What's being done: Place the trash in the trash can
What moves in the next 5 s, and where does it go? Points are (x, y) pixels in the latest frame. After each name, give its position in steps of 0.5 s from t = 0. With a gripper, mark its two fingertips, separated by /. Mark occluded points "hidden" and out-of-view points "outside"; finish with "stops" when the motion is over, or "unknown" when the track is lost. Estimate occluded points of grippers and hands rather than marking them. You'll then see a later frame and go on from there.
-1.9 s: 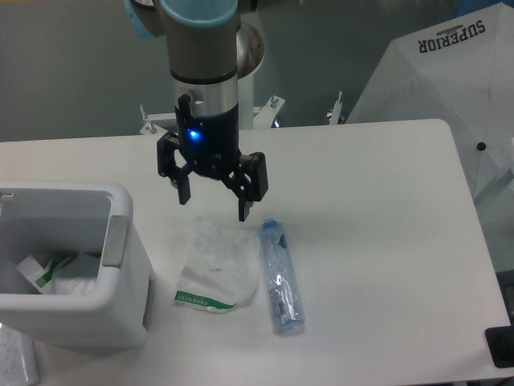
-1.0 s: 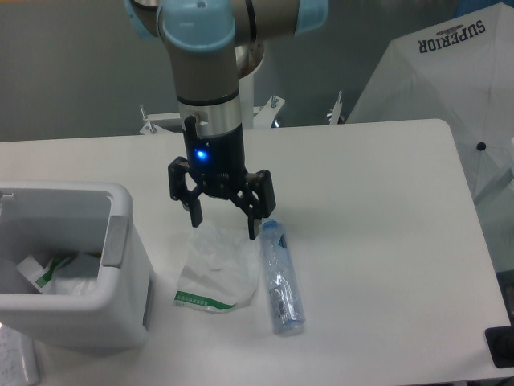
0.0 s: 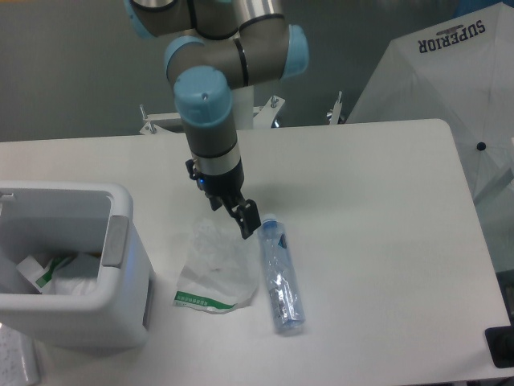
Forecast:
white plastic bag with green stripe: (219, 268) (219, 268) (219, 268) (219, 268) (220, 268) (222, 269) (224, 269) (221, 275) (184, 273) (132, 261) (67, 241)
gripper: (249, 234)/(221, 208) (232, 241)/(209, 212) (222, 245)/(198, 216) (220, 248)/(196, 219) (215, 248)/(205, 236) (213, 246)/(213, 246) (224, 221)/(224, 221) (213, 218)/(213, 218) (182, 209)/(182, 209) (131, 185)/(131, 185) (77, 165)/(77, 165)

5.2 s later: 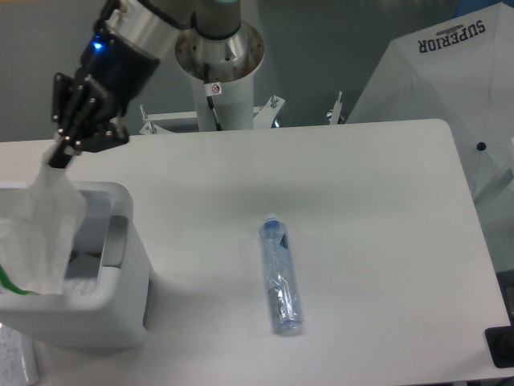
white plastic bag with green stripe: (38, 232) (26, 232) (25, 237) (24, 242) (26, 250) (35, 256) (56, 263) (72, 267) stops
gripper: (53, 165)/(53, 165) (28, 174)/(28, 174) (40, 198)/(40, 198) (40, 212)/(40, 212) (45, 226)/(45, 226) (54, 234)/(54, 234) (69, 246)/(43, 214) (69, 235)/(30, 190) (183, 231)/(121, 203) (271, 276)/(217, 269) (305, 303)/(256, 304)

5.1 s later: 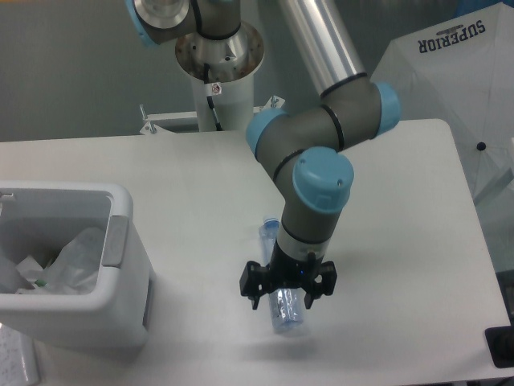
gripper: (306, 304)/(257, 305) (323, 314)/(276, 317) (321, 314)/(275, 317) (315, 315)/(270, 318) (305, 315)/(262, 317) (305, 315)/(262, 317) (306, 317)/(263, 319) (310, 315)/(268, 317) (308, 316)/(270, 318) (301, 317)/(270, 319) (300, 317)/(271, 319)

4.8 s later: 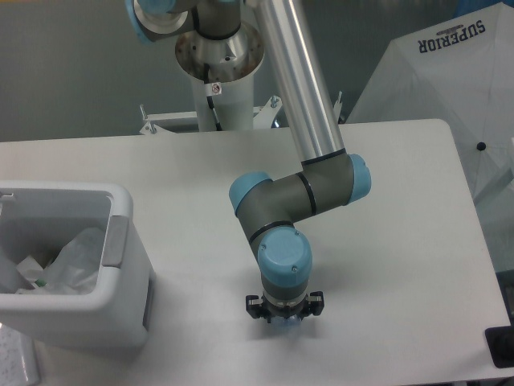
clear plastic bottle: (281, 277) (284, 280) (289, 288) (257, 294) (210, 276) (124, 234) (64, 220) (40, 227) (39, 240) (51, 253) (81, 269)
gripper: (300, 317)/(271, 319) (303, 321)/(273, 322) (315, 327)/(281, 329) (265, 347)/(223, 343) (228, 326)/(175, 316) (119, 275)/(62, 260) (67, 243)/(7, 224) (11, 259)/outside (21, 278)/outside (39, 283)/outside (73, 264)/outside

